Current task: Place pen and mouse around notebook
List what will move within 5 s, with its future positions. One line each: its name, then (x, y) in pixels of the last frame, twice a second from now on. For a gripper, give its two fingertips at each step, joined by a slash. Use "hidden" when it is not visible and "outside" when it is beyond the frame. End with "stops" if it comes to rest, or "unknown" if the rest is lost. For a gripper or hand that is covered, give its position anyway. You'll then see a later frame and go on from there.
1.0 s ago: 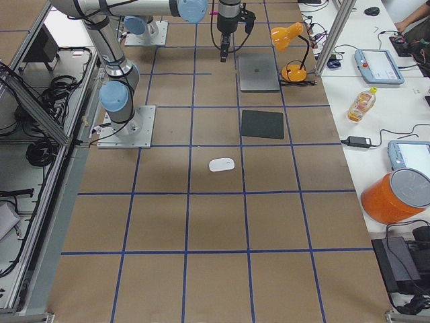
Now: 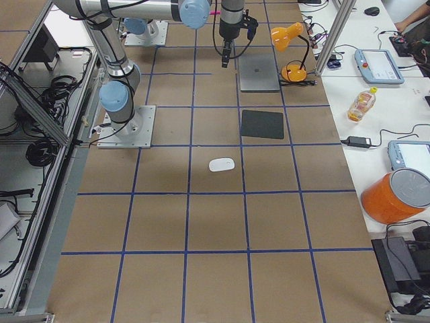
pink pen: (218, 13) (218, 13) (218, 13) (218, 13) (218, 13) (219, 12) (219, 12) (220, 16) (223, 31) (225, 48) (227, 65)
right gripper: (224, 67)/(224, 64) (224, 93)/(224, 89) (222, 115)/(222, 111) (218, 132)/(218, 128) (214, 149)/(214, 145) (216, 157)/(216, 152) (220, 162)/(220, 157) (223, 168)/(223, 162) (224, 172)/(223, 165) (225, 174)/(224, 167) (226, 176)/(224, 169)
left gripper: outside outside outside outside (219, 15)/(219, 11) (220, 14)/(219, 11) (221, 13)/(220, 10) (222, 17)/(221, 15) (226, 32)/(224, 29) (229, 47)/(226, 46) (230, 63)/(226, 63)

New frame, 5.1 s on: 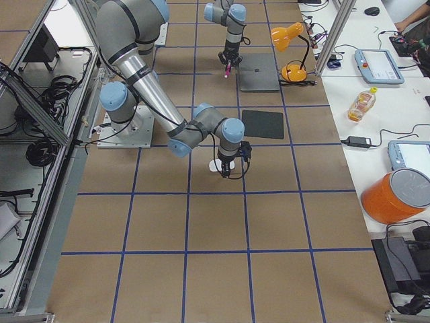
white computer mouse: (222, 165) (222, 165) (223, 164) (225, 163) (228, 160) (244, 141) (257, 128) (268, 119) stops
right gripper: (226, 176)/(224, 169) (225, 176)/(224, 170) (227, 174)/(226, 168) (229, 172)/(228, 166) (232, 167)/(231, 162) (247, 147)/(246, 142) (260, 133)/(259, 129) (271, 123)/(270, 118) (270, 122)/(269, 117) stops
left gripper: (230, 68)/(226, 67) (226, 67)/(222, 67) (231, 51)/(224, 49) (236, 33)/(228, 28) (241, 18)/(230, 10) outside outside outside outside outside outside

